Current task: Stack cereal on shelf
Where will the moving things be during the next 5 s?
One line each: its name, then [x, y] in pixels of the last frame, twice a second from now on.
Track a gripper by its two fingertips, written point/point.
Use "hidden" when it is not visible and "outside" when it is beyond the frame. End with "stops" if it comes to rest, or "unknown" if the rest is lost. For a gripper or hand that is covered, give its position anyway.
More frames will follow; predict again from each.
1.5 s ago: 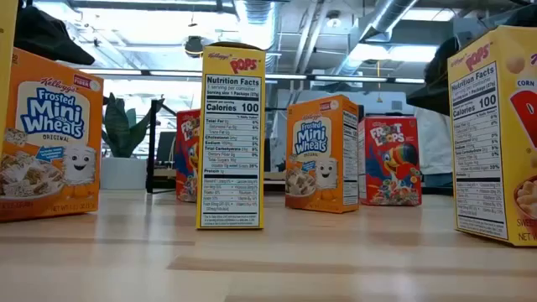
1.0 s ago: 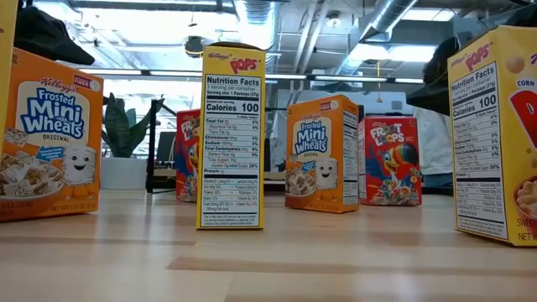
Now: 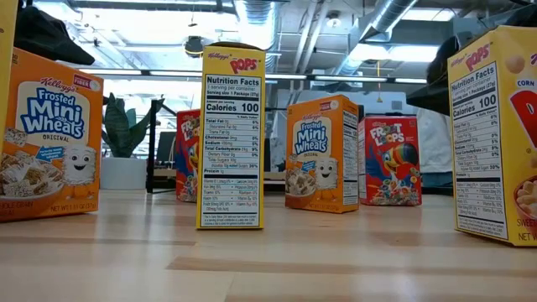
red Froot Loops box: [390, 161] [390, 161] [390, 161] [390, 161] [390, 161] [390, 161] [390, 161] [390, 161] [390, 161] [385, 153] [377, 139]
robot's left gripper: [107, 98]/[92, 59] [107, 98]/[92, 59] [106, 100]/[97, 57] [115, 105]/[121, 66] [124, 59]/[121, 18] [125, 13]/outside [126, 27]/outside [125, 42]/[125, 3] [124, 52]/[126, 14] [123, 56]/[126, 20] [123, 56]/[126, 20]
robot's right gripper: [405, 102]/[406, 106] [405, 102]/[406, 106] [405, 102]/[406, 106] [405, 98]/[406, 103] [414, 29]/[413, 35] outside [393, 29]/[385, 48] [387, 96]/[374, 111] [391, 123]/[379, 131] [399, 132]/[389, 135] [397, 128]/[391, 131]

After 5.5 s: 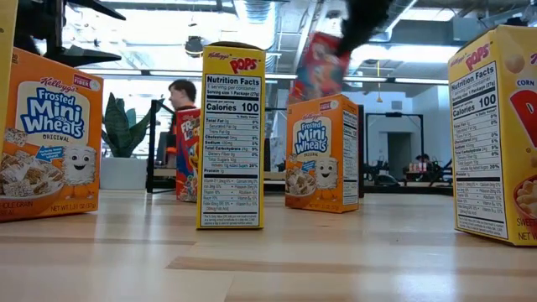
red Froot Loops box: [319, 75] [247, 71] hidden hidden hidden hidden hidden hidden hidden hidden hidden
robot's left gripper: [123, 56]/[126, 20] [123, 56]/[126, 20] [123, 56]/[126, 20] [122, 58]/[126, 23] [122, 58]/[126, 23] [122, 60]/[126, 24] [122, 61]/[126, 26] [122, 61]/[126, 27] [121, 64]/[126, 29] [120, 67]/[126, 34] [119, 67]/[126, 34]
robot's right gripper: [334, 56]/[332, 61] [262, 55]/[263, 57] [235, 109]/[237, 108] [232, 112]/[233, 111] [226, 113]/[229, 113] [225, 113]/[229, 112] [225, 111]/[230, 111] [244, 68]/[247, 70] [269, 79]/[269, 81] [289, 84]/[289, 84] [260, 107]/[260, 107]

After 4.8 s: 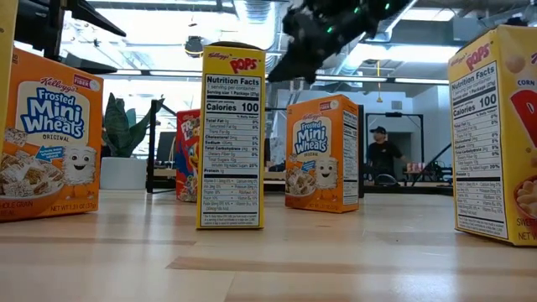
robot's right gripper: [267, 84]/[267, 84] [257, 129]/[257, 129] [252, 137]/[253, 137] [248, 144]/[248, 145] [243, 137]/[243, 138] [237, 137]/[238, 138] [234, 130]/[235, 131] [232, 126]/[232, 127] [237, 132]/[238, 133] [232, 131]/[232, 131] [240, 124]/[241, 126]

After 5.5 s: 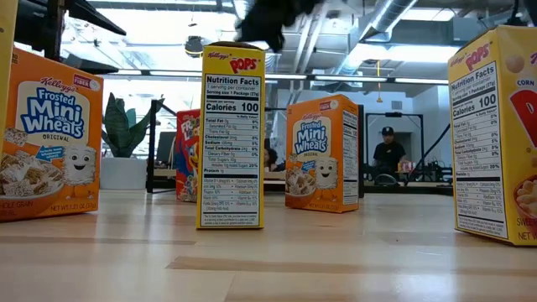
red Froot Loops box: [201, 156] [201, 156] [201, 156] [201, 156] [201, 155] [201, 155] [200, 156] [200, 144] [209, 72] [225, 61] hidden
robot's left gripper: [121, 66]/[126, 32] [124, 53]/[121, 12] [119, 39]/outside [119, 40]/outside [120, 40]/outside [119, 40]/outside [120, 41]/outside [121, 44]/outside [122, 46]/[114, 1] [123, 48]/[116, 5] [124, 59]/[123, 21]
robot's right gripper: [234, 26]/[234, 41] [206, 1]/[216, 24] [198, 58]/[217, 75] [194, 101]/[216, 110] [198, 104]/[219, 111] [191, 108]/[213, 115] [192, 126]/[214, 131] [200, 122]/[211, 125] [208, 37]/[216, 46] [222, 25]/[230, 31] [233, 72]/[238, 75]

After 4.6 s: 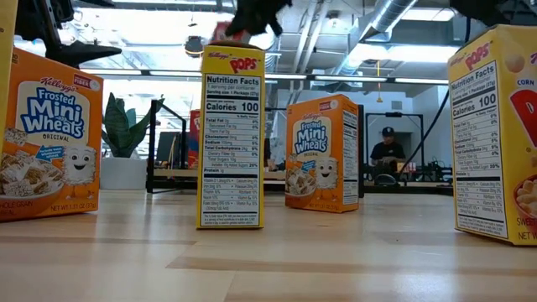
robot's left gripper: [123, 50]/[116, 7] [123, 61]/[124, 24] [119, 71]/[126, 39] [116, 74]/[125, 44] [115, 74]/[125, 44] [115, 74]/[125, 44] [115, 74]/[125, 44] [115, 74]/[125, 44] [115, 74]/[125, 44] [115, 75]/[125, 45] [115, 77]/[126, 48]
robot's right gripper: [227, 37]/[234, 43] [233, 80]/[238, 83] [230, 97]/[233, 98] [224, 108]/[227, 109] [221, 119]/[223, 120] [220, 125]/[223, 126] [218, 123]/[221, 125] [217, 116]/[221, 117] [222, 91]/[226, 92] [262, 94]/[262, 94] [251, 127]/[251, 127]

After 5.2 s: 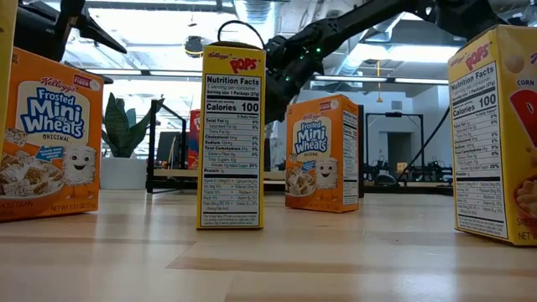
robot's right gripper: [248, 130]/[248, 130] [238, 123]/[238, 123] [242, 125]/[242, 125] [238, 126]/[238, 126] [236, 125]/[236, 125] [243, 119]/[243, 120] [312, 64]/[312, 72] [387, 23]/[393, 37] outside outside outside

